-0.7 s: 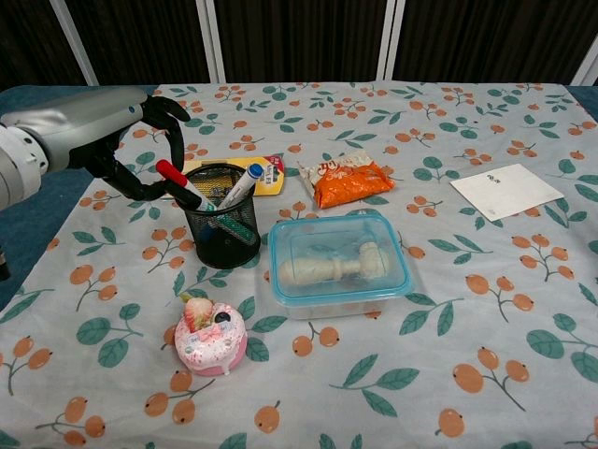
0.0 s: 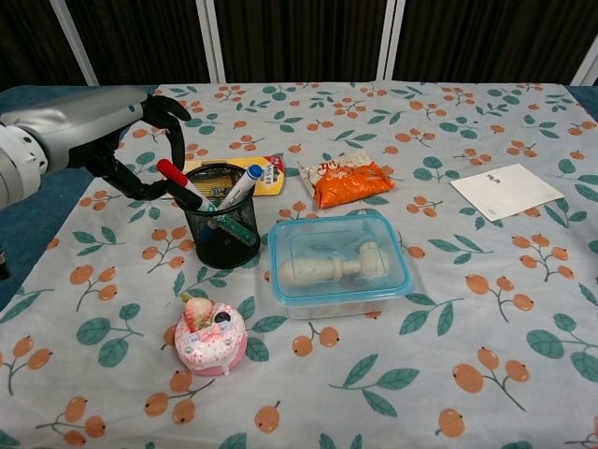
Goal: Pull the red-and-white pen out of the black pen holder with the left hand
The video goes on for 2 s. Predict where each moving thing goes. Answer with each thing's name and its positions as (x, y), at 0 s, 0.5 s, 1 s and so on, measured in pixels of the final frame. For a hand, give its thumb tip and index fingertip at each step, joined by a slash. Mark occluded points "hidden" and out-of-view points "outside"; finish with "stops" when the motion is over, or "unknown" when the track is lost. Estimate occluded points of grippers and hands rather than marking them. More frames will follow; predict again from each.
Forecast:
red-and-white marker pen: (198, 195) (199, 190) (157, 101) (64, 98) (70, 161)
left robot hand: (168, 185)/(178, 169) (170, 180)/(178, 164) (129, 88)/(137, 68) (33, 83)/(40, 63) (42, 143)/(52, 114)

